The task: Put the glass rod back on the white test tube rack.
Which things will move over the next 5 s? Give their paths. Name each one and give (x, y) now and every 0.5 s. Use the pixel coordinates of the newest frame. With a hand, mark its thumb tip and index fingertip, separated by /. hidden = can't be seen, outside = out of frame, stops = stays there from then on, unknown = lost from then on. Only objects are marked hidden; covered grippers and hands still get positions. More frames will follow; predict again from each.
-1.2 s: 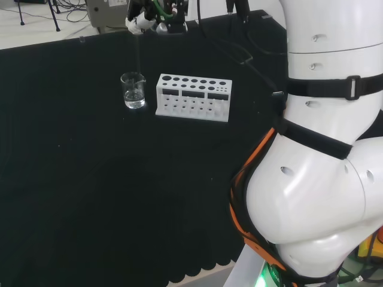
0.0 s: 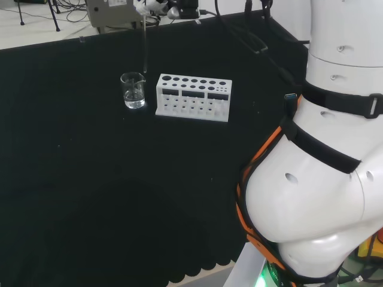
glass rod: (145, 39) (160, 30) (166, 30) (169, 31) (169, 36) (168, 41) (164, 42) (164, 41) (165, 41) (168, 44) (167, 48)
five-fingered robot hand: (147, 8)/(141, 9) outside outside (172, 2)/(166, 2) (172, 5)/(166, 6) (171, 9)/(165, 11) (168, 11)/(162, 12) (167, 9)/(161, 11) (168, 9)/(162, 10) (172, 12)/(166, 13) (171, 17)/(165, 18)

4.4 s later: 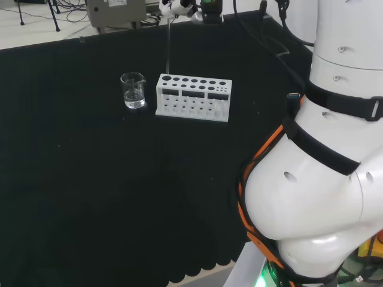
glass rod: (168, 43) (168, 47) (167, 51) (166, 54) (167, 59) (167, 63) (167, 66) (168, 68) (169, 70) stops
five-fingered robot hand: (172, 11)/(166, 13) (171, 16)/(165, 17) (171, 20)/(165, 22) (171, 25)/(165, 26) (171, 28)/(164, 30) (171, 32)/(164, 34) (171, 34)/(164, 37) (172, 36)/(166, 38) (175, 38)/(168, 40) (176, 39)/(169, 41) (177, 42)/(169, 38)

